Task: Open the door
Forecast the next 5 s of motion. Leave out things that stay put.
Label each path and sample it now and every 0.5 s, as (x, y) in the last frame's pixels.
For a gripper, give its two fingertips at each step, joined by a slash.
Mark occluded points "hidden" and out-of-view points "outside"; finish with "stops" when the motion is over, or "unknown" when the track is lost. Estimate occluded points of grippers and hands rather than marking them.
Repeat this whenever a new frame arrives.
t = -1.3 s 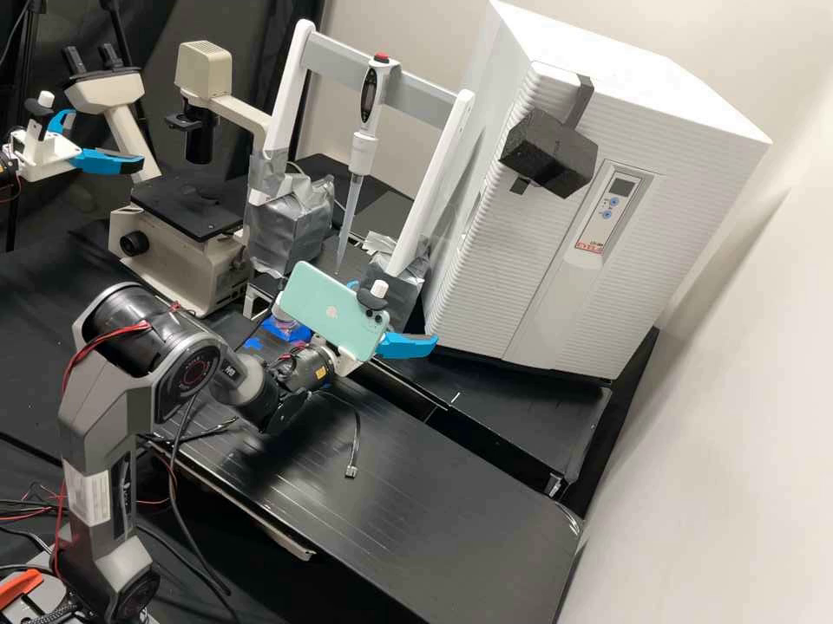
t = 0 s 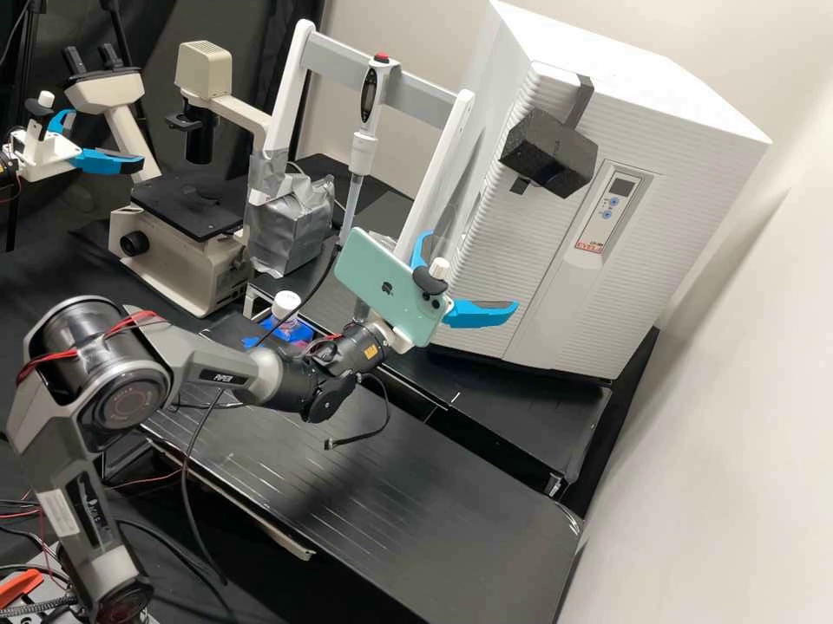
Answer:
white ribbed incubator door: (588, 226) (588, 226) (588, 226) (588, 226) (588, 226) (588, 226) (588, 226) (588, 226) (588, 226) (590, 229) (599, 240)
right gripper: (432, 231)/(518, 304) (452, 212)/(538, 283) (466, 206)/(545, 272) (475, 205)/(543, 263) (472, 204)/(539, 259) (470, 204)/(541, 261) (471, 205)/(538, 255) (473, 206)/(529, 245) (475, 207)/(517, 234) (480, 215)/(515, 237) (496, 243)/(524, 264)

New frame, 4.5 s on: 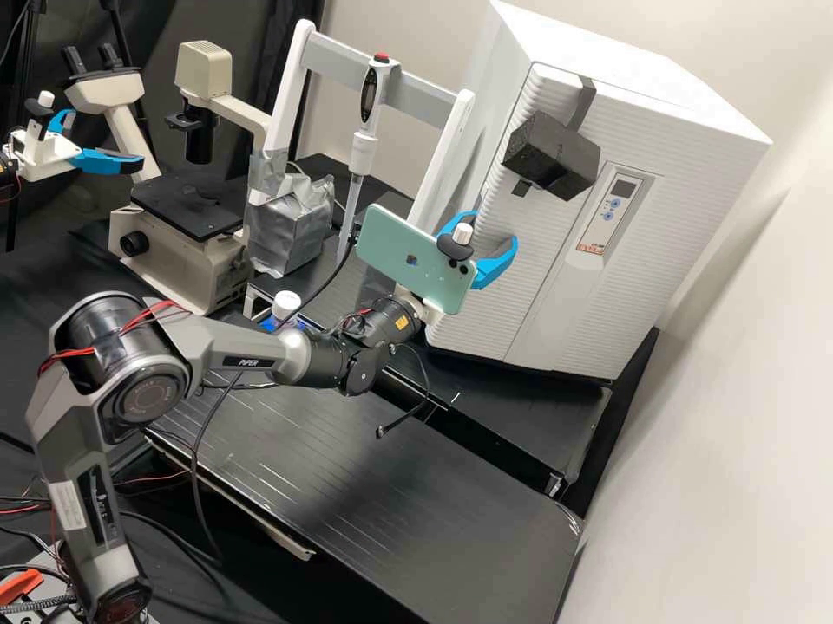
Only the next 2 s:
white ribbed incubator door: (590, 229) (599, 240) (610, 253) (626, 269) (640, 289)
right gripper: (480, 215)/(515, 237) (496, 243)/(524, 264) (514, 273)/(535, 292) (524, 295)/(541, 317) (463, 284)/(492, 322)

